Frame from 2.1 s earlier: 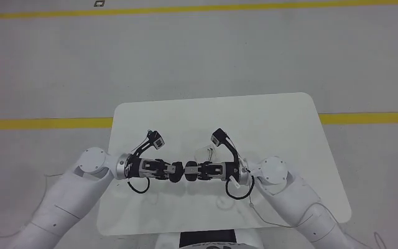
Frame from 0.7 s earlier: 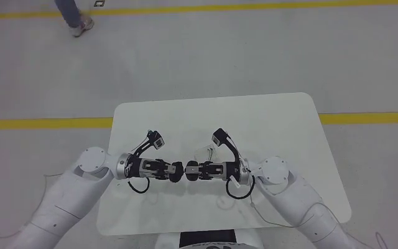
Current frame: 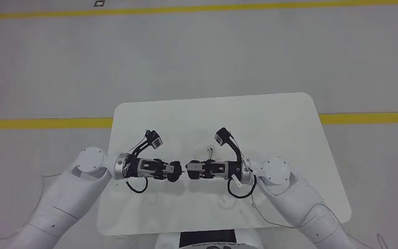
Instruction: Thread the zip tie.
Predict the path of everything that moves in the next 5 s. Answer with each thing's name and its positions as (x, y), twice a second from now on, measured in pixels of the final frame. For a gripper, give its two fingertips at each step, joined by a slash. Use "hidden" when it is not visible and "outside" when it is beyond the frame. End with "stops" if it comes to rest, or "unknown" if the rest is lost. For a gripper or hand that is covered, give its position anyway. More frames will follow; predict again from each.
black round part with pin: (175, 171) (172, 170) (169, 169) (166, 167) (166, 164) (161, 163) stops
robot's left gripper: (182, 171)/(182, 171) (184, 177)/(183, 177) (177, 171)/(177, 171) (173, 168)/(173, 168) (170, 162)/(170, 162) (166, 161)/(166, 161) stops
robot's right gripper: (187, 167)/(188, 170) (195, 163)/(196, 170) (195, 163)/(196, 170) (195, 163)/(196, 170) (195, 163)/(196, 170) (195, 163)/(196, 170) (192, 163)/(199, 169) (184, 170)/(211, 165) (189, 169)/(217, 159) (187, 168)/(217, 155) (185, 169)/(214, 153)

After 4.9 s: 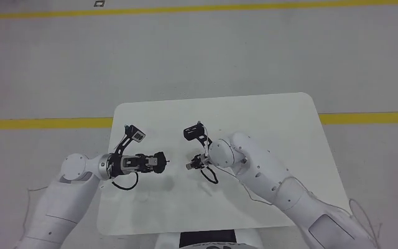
robot's right gripper: (185, 169)/(215, 154) (186, 167)/(216, 152) (187, 164)/(217, 151) (188, 163)/(218, 149) (197, 161)/(211, 155) (199, 164)/(211, 159) (202, 163)/(213, 159) (206, 161)/(218, 156) (203, 161)/(214, 157) (205, 162)/(212, 159) (207, 162)/(212, 160)

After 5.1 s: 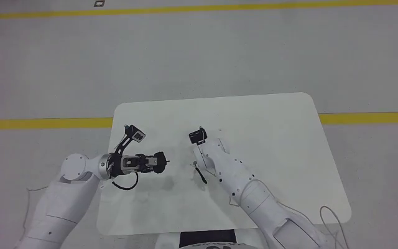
black zip tie: hidden hidden hidden hidden hidden hidden (214, 140) (212, 134) (216, 135) (213, 138) (204, 135)
robot's right gripper: (208, 162)/(213, 160) (208, 162)/(213, 160) (209, 162)/(211, 161) (210, 158)/(210, 158) (211, 155)/(211, 155) (211, 154)/(211, 154) (212, 146)/(212, 146) (209, 139)/(209, 139) (211, 137)/(211, 137) (210, 148)/(210, 148) (197, 140)/(197, 140)

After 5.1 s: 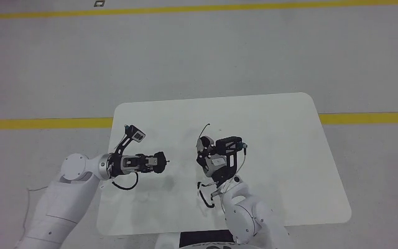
black zip tie: (201, 133) (198, 135) (196, 138) (195, 138) (191, 139) (187, 142) (186, 142) (187, 140) stops
black round part with pin: (160, 162) (160, 162) (160, 162) (160, 162) (160, 162) (160, 162) (161, 162) (163, 162) (165, 160) (169, 154) (171, 152)
robot's left gripper: (166, 161)/(166, 161) (166, 161)/(166, 161) (166, 161)/(166, 161) (166, 161)/(166, 161) (166, 161)/(166, 161) (166, 161)/(166, 161) (166, 161)/(166, 161) (166, 161)/(166, 161) (174, 160)/(174, 160) (178, 150)/(178, 150) (178, 150)/(178, 150)
robot's right gripper: (197, 140)/(197, 140) (193, 144)/(193, 143) (191, 146)/(192, 145) (191, 145)/(192, 145) (187, 144)/(187, 144) (182, 151)/(182, 151) (182, 148)/(183, 148) stops

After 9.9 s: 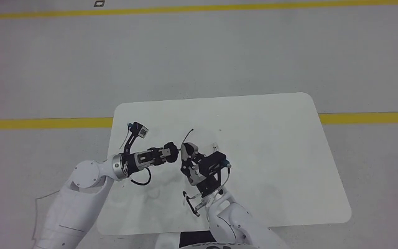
black zip tie: (185, 138) (186, 139) (185, 140) (185, 140) (185, 141) (185, 141) (185, 142) (187, 143) (189, 145) (188, 139) (170, 124)
black round part with pin: (171, 152) (171, 152) (171, 152) (171, 152) (171, 152) (171, 152) (171, 152) (171, 152) (171, 152) (171, 147) (158, 139)
robot's left gripper: (178, 150)/(178, 150) (178, 150)/(178, 150) (178, 150)/(178, 150) (178, 150)/(178, 150) (178, 150)/(178, 150) (178, 150)/(178, 150) (178, 150)/(178, 150) (178, 150)/(178, 150) (178, 150)/(178, 150) (178, 150)/(178, 150) (155, 125)/(154, 125)
robot's right gripper: (181, 145)/(182, 145) (182, 146)/(182, 146) (183, 146)/(183, 146) (180, 147)/(180, 147) (181, 147)/(181, 147) (181, 148)/(181, 148) (181, 148)/(181, 148) (181, 149)/(181, 149) (172, 159)/(201, 144) (177, 162)/(213, 145) (177, 161)/(215, 136)

